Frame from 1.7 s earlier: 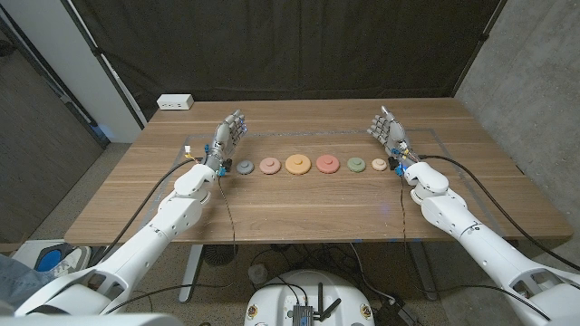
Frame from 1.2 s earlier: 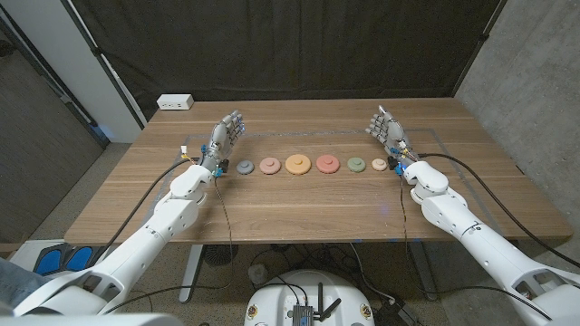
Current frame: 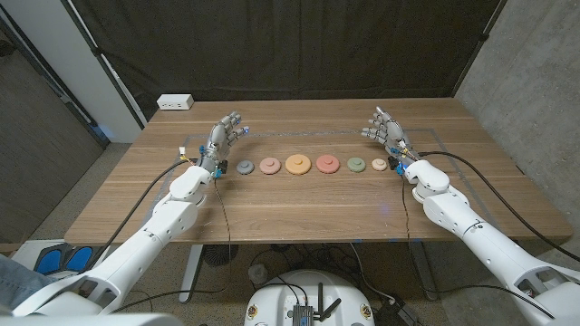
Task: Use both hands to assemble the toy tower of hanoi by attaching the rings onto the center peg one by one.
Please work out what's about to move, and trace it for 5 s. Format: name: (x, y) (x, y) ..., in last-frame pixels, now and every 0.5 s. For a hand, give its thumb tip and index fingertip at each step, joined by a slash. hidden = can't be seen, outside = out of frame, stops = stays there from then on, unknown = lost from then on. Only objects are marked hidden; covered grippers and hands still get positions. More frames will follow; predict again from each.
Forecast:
left robot hand: (236, 112)/(240, 117) (237, 113)/(241, 117) (237, 113)/(242, 118) (236, 114)/(240, 119) (234, 114)/(237, 120) (233, 115)/(235, 120) (234, 117)/(234, 121) (238, 123)/(232, 121) (243, 128)/(232, 121) (246, 133)/(231, 120) (245, 135)/(229, 120)
right robot hand: (377, 108)/(373, 114) (378, 107)/(373, 114) (378, 107)/(372, 114) (379, 107)/(373, 114) (381, 106)/(374, 113) (377, 108)/(374, 113) (377, 110)/(374, 115) (373, 120)/(374, 114) (371, 122)/(376, 115) (368, 121)/(378, 116) (366, 125)/(377, 115)

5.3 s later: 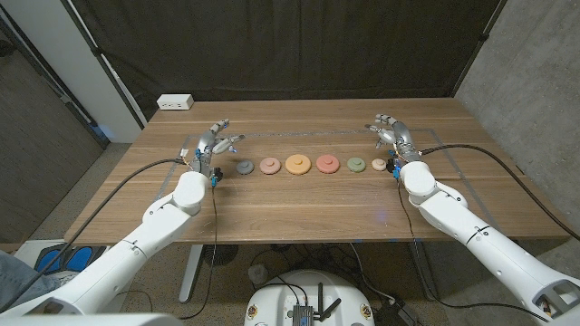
left robot hand: (244, 137)/(228, 120) (242, 138)/(227, 120) (240, 137)/(225, 117) (239, 137)/(225, 115) (240, 138)/(227, 113) (241, 139)/(230, 112) (243, 142)/(236, 116) (245, 143)/(241, 119) (245, 144)/(242, 122) (245, 144)/(243, 125) (245, 146)/(243, 126)
right robot hand: (365, 126)/(376, 115) (363, 127)/(375, 112) (361, 127)/(373, 109) (359, 128)/(371, 107) (359, 129)/(369, 105) (358, 131)/(365, 107) (358, 135)/(364, 111) (360, 137)/(365, 113) (360, 138)/(365, 116) (361, 138)/(365, 119) (361, 142)/(365, 123)

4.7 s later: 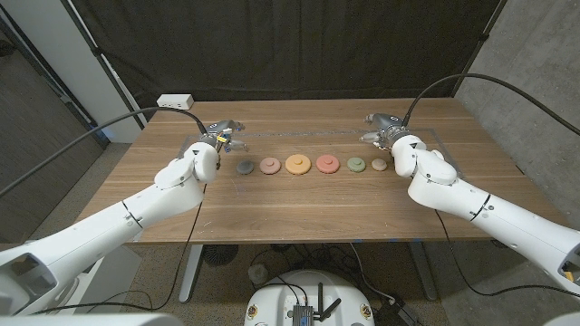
right robot hand: (361, 139)/(365, 120) (362, 145)/(365, 126) (362, 151)/(365, 131) (360, 156)/(363, 134) (354, 159)/(357, 136) (346, 160)/(349, 137) (340, 161)/(343, 138) (335, 162)/(338, 139) (330, 162)/(333, 140) (326, 164)/(330, 141) (324, 166)/(328, 142)

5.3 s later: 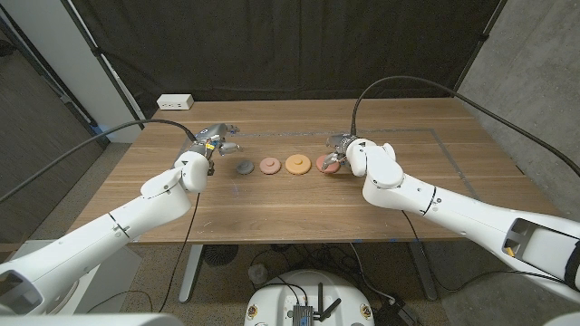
robot's right hand: (325, 158) (324, 161) (328, 165) (329, 167) (330, 168) (330, 171) (332, 170) (333, 169) (331, 165) (329, 161) (328, 157)

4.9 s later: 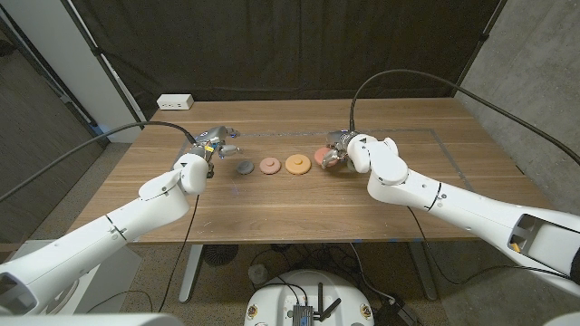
red ring: (325, 157) (324, 154) (318, 152) (310, 152) (303, 151) (299, 152) (296, 153) (295, 154) (296, 157) (297, 160) (297, 161)
left robot hand: (238, 149)/(238, 133) (237, 149)/(237, 133) (235, 149)/(234, 134) (231, 151)/(229, 135) stops
right robot hand: (324, 167)/(327, 146) (321, 164)/(325, 143) (316, 163)/(320, 141) (309, 162)/(312, 141) (303, 161)/(305, 140) (299, 162)/(300, 141) (296, 163)/(298, 142) (295, 164)/(297, 143) (295, 166)/(298, 146) stops

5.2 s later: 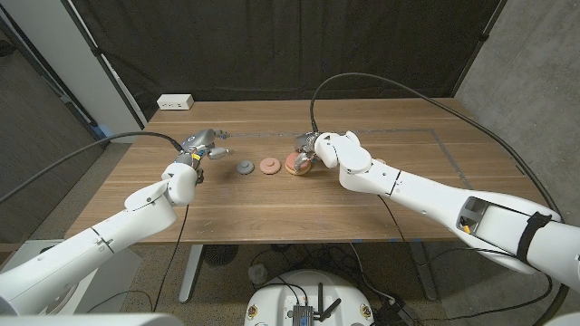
right robot hand: (296, 169)/(298, 150) (296, 169)/(299, 150) (295, 169)/(300, 150) (296, 170)/(300, 150) (297, 171)/(301, 150) (298, 172)/(301, 149) (302, 167)/(305, 145) (306, 161)/(309, 141) (311, 156)/(313, 137) (319, 154)/(322, 135) (327, 152)/(330, 133)

